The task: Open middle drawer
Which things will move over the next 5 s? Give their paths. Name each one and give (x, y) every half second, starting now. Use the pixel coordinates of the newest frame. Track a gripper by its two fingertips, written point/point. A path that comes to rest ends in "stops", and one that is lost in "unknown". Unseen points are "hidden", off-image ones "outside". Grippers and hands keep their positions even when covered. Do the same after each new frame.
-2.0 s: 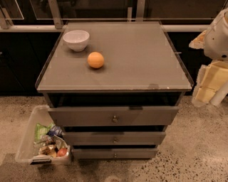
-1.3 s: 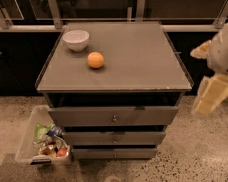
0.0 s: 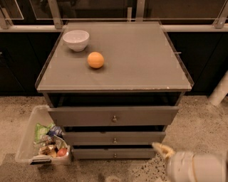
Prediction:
robot gripper: (152, 144)/(147, 181) (144, 158)/(137, 181) (150, 154)/(141, 181) (158, 145)/(145, 181) (160, 140)/(144, 179) (159, 140)/(143, 176) (156, 138)/(140, 170) (151, 136)/(136, 168) (149, 132)/(134, 164) (148, 127)/(133, 159) (146, 126)/(133, 157)

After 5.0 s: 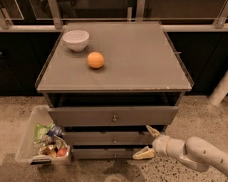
robot gripper: (146, 126)/(133, 157) (146, 128)/(131, 160) (144, 130)/(130, 161) (143, 127)/(130, 157) (141, 127)/(129, 158) (141, 124)/(128, 156) (141, 122)/(128, 152) (141, 122)/(128, 151) (142, 120)/(130, 149) (144, 120)/(131, 149) (144, 125)/(131, 155)

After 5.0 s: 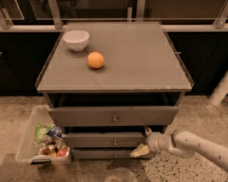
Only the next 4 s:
gray drawer with metal knob: (114, 137) (114, 138) (114, 140) (114, 141) (114, 144) (114, 144) (114, 144) (114, 146) (114, 148)
robot gripper: (144, 125)/(131, 155) (143, 127)/(131, 157) (143, 132)/(134, 163) (144, 136)/(137, 168) (144, 139)/(140, 171) (142, 141)/(140, 173) (141, 141)/(140, 175) (141, 145)/(140, 178) (140, 148)/(141, 181)

